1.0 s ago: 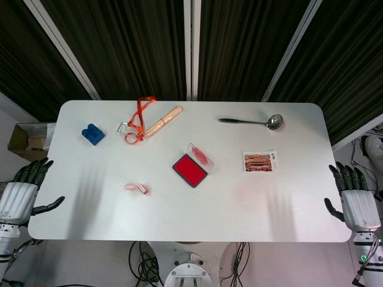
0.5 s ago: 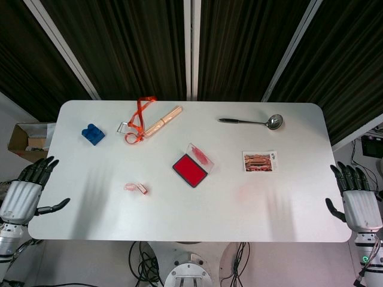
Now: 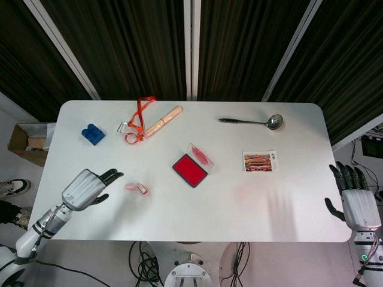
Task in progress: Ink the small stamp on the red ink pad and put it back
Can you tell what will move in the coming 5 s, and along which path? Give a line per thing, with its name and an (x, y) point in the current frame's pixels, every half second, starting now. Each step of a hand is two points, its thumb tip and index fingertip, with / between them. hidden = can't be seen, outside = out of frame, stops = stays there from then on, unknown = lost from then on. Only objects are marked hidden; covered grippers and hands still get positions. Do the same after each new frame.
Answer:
small stamp: (142, 189) (142, 189) (142, 189) (142, 189) (142, 189) (142, 188) (143, 184) (168, 168) (184, 167) (189, 166) (189, 165)
left robot hand: (108, 195)/(123, 174) (129, 196)/(146, 179) (132, 196)/(147, 182) (138, 193)/(149, 184) (141, 192)/(149, 184) (142, 191)/(148, 184) (144, 188)/(149, 181) (168, 172)/(172, 164) (185, 171)/(188, 162) (190, 170)/(194, 163) (190, 169)/(193, 161)
right robot hand: (326, 199)/(330, 166) (333, 200)/(339, 166) (334, 200)/(340, 166) (335, 200)/(340, 166) (334, 199)/(340, 166) (335, 200)/(341, 166) (334, 200)/(340, 166) (333, 199)/(338, 166) (334, 200)/(340, 166) stops

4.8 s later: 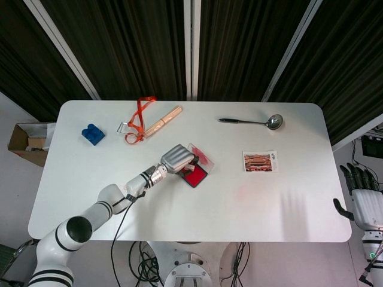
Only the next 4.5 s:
small stamp: (189, 167) (189, 162) (155, 173) (128, 183) (129, 185) (130, 186) stops
left robot hand: (191, 171)/(194, 163) (190, 166)/(192, 158) (156, 177)/(158, 170) (130, 187)/(131, 179) (130, 188)/(132, 181) (131, 189)/(133, 182) (130, 189)/(133, 182) (127, 188)/(133, 182) (126, 188)/(133, 179) (107, 182)/(115, 170)
right robot hand: (335, 199)/(341, 166) (336, 200)/(343, 166) (332, 200)/(337, 166) stops

